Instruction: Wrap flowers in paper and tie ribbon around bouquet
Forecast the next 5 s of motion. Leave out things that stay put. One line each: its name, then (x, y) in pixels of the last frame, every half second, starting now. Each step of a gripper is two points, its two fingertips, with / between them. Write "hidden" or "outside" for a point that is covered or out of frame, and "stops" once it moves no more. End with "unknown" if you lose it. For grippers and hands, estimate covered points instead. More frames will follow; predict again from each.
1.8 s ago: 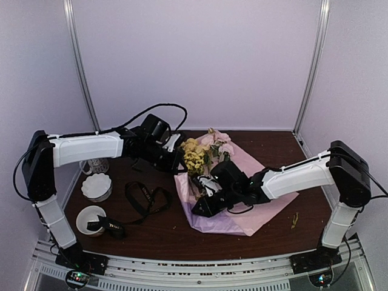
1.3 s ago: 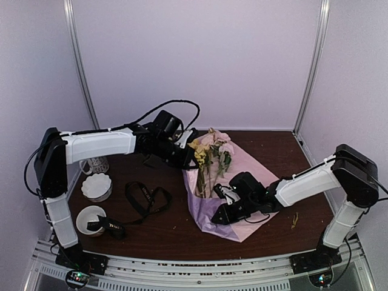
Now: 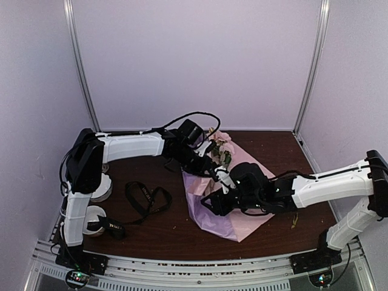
pink and purple wrapping paper: (226, 192) (219, 189) (217, 189) (214, 188) (215, 187) (216, 187) (218, 186) (217, 186) (216, 187) stops
yellow and pink flower bunch: (211, 158) (205, 157) (202, 157) (201, 157) (201, 157) stops
robot's left gripper: (212, 176)/(212, 176) (175, 183)/(176, 183) (165, 199)/(166, 200) (149, 181)/(158, 187) (175, 208)/(179, 224) (180, 209)/(183, 224) (177, 211)/(182, 221) (174, 218)/(176, 222) (157, 212)/(162, 218) (168, 208)/(174, 221) (171, 226)/(172, 228)
robot's right gripper: (202, 202)/(211, 197) (216, 214)/(226, 209) (221, 228)/(228, 223) (221, 229)/(222, 229) (222, 225)/(222, 224) (223, 220)/(224, 220) (223, 210)/(223, 210) (222, 213)/(223, 213) (224, 216)/(224, 216) (223, 217)/(223, 217) (221, 217)/(221, 217)

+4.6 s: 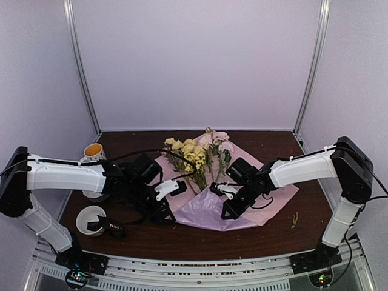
pink and purple wrapping paper: (216, 187) (213, 187) (212, 187) (212, 187) (212, 187) (211, 187) (210, 187) stops
robot's left gripper: (168, 207)/(174, 221) (171, 228)/(171, 229) (170, 223)/(173, 233) (179, 219)/(182, 226) (177, 218)/(181, 225) (175, 219)/(180, 224) (176, 226)/(177, 226) (173, 227)/(173, 227) (169, 226)/(169, 227) (165, 227)/(166, 228) (168, 227)/(169, 228)
robot's right gripper: (223, 217)/(223, 217) (221, 217)/(221, 217) (220, 217)/(221, 217) (220, 217)/(220, 217) (220, 217)/(220, 217) (219, 215)/(219, 215) (218, 214)/(218, 214) (226, 197)/(229, 195) (207, 224)/(209, 222) (211, 229)/(212, 227) (188, 231)/(190, 230)

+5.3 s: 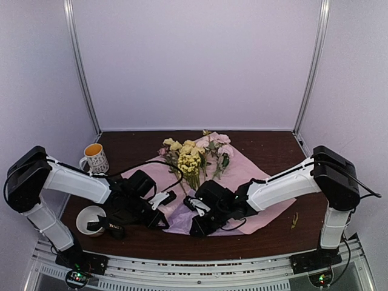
pink and purple wrapping paper: (207, 189) (207, 189) (207, 189) (207, 189) (207, 189) (207, 188) (207, 188) (211, 188) (223, 189) stops
yellow and pink flower bunch: (196, 158) (196, 158) (196, 158) (196, 158) (196, 158) (196, 158) (196, 158) (197, 158) (199, 158) (203, 159) (204, 159)
robot's left gripper: (167, 226)/(168, 227) (139, 193)/(148, 195) (122, 194)/(133, 193) (131, 194)/(140, 191) (139, 192)/(145, 189) (137, 199)/(143, 196) (140, 193)/(141, 193) (147, 182)/(147, 182) (175, 161)/(175, 161) (192, 165)/(192, 165) (196, 165)/(196, 165)
robot's right gripper: (191, 234)/(193, 233) (192, 233)/(193, 233) (192, 233)/(194, 233) (192, 233)/(193, 233) (192, 233)/(193, 233) (192, 233)/(193, 233) (190, 227)/(191, 227) (189, 218)/(190, 218) (187, 218)/(189, 218) (196, 216)/(198, 216) (194, 196)/(203, 196)

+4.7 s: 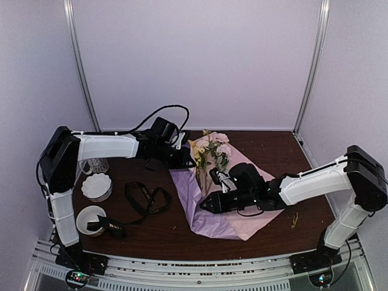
robot's left gripper: (195, 165)/(195, 165) (196, 165)/(196, 165) (196, 165)/(196, 165) (190, 159)/(196, 164) (204, 217)/(204, 224) (207, 232)/(207, 238) (208, 232)/(207, 237) (209, 233)/(209, 239) (206, 212)/(207, 218) (205, 221)/(206, 227) (205, 221)/(206, 227)
robot's right gripper: (200, 206)/(206, 206) (190, 190)/(201, 189) (199, 195)/(199, 195) (208, 200)/(208, 200) (209, 204)/(209, 204) (210, 208)/(210, 208) (214, 207)/(214, 207) (219, 216)/(219, 216) (218, 216)/(218, 216) (226, 219)/(227, 219) (223, 205)/(230, 206)

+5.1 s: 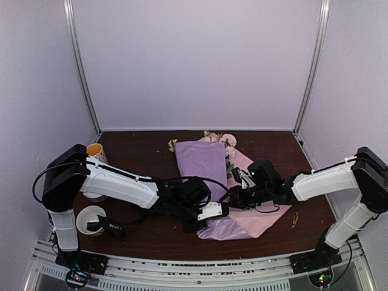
pink and purple wrapping paper: (227, 188) (227, 188) (228, 188) (229, 189) (229, 189) (230, 189) (230, 189) (231, 189) (226, 188) (220, 186) (213, 185)
robot's left gripper: (206, 221)/(206, 227) (202, 219)/(203, 227) (213, 216)/(214, 223) (214, 222)/(214, 227) (214, 222)/(214, 228) (215, 223)/(215, 229) (215, 223)/(215, 229) (215, 223)/(215, 229) (217, 223)/(217, 229) stops
robot's right gripper: (220, 202)/(226, 204) (224, 210)/(224, 210) (225, 212)/(226, 212) (255, 178)/(278, 173) (283, 174)/(300, 178) (266, 226)/(277, 231) (242, 239)/(266, 242) (244, 232)/(260, 240) (257, 234)/(258, 234) (247, 218)/(247, 218) (234, 227)/(234, 227)

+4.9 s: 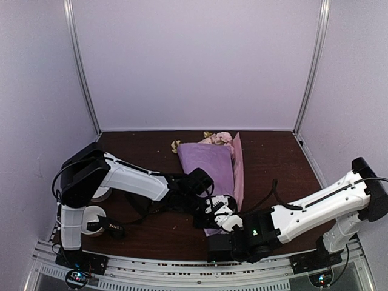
pink and purple wrapping paper: (214, 185) (210, 185) (209, 185) stops
robot's left gripper: (219, 223)/(219, 229) (212, 223)/(213, 229) (201, 201)/(202, 205) (186, 187)/(190, 189) (195, 190)/(200, 200) (205, 190)/(207, 192) (194, 190)/(194, 190) (192, 197)/(192, 197) stops
robot's right gripper: (236, 226)/(236, 226) (226, 233)/(226, 233) (225, 234)/(225, 234) (221, 235)/(221, 235) (220, 236)/(220, 236) (220, 236)/(220, 236) (219, 238)/(221, 232) (216, 244)/(224, 222) (218, 214)/(223, 209) (210, 245)/(211, 244) (215, 226)/(216, 224)

